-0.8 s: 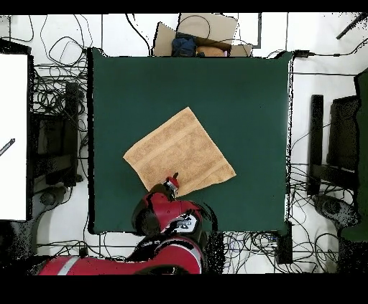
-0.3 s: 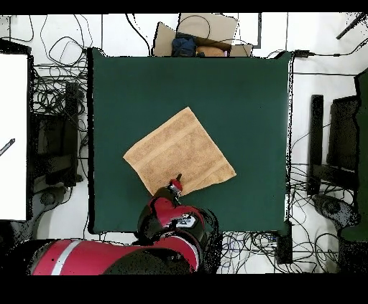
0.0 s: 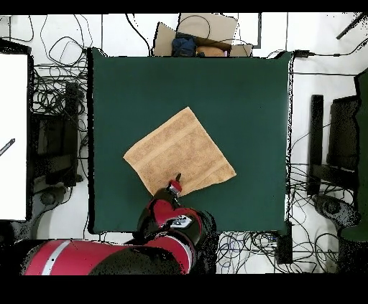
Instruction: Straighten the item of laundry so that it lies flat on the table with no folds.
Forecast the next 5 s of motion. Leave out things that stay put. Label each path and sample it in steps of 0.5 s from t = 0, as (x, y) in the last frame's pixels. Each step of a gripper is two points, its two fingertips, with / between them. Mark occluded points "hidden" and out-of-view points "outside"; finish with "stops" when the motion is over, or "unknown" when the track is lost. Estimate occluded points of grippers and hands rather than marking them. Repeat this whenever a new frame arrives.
gripper: (172, 184)/(177, 177) (173, 184)/(179, 177) (179, 192)/(186, 185) (178, 193)/(185, 186) (179, 195)/(186, 189) (177, 196)/(185, 189) (179, 184)/(186, 178) (180, 172)/(188, 166) (181, 162)/(189, 156) (182, 160)/(190, 154) (181, 158)/(190, 152)

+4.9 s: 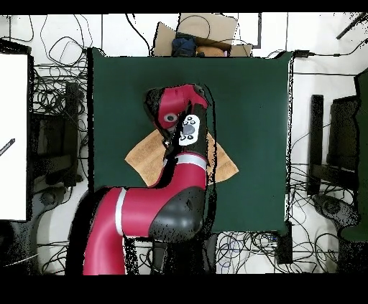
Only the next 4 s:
tan towel: (179, 160) (180, 159) (182, 153) (183, 147) (183, 146) (183, 146) (182, 145) (178, 140) (177, 138)
gripper: (181, 158)/(190, 152) (181, 156)/(190, 151) (181, 148)/(190, 142) (181, 139)/(190, 133) (181, 137)/(190, 130) (180, 136)/(189, 130) (177, 134)/(186, 128) (170, 127)/(179, 122) (169, 121)/(178, 118)

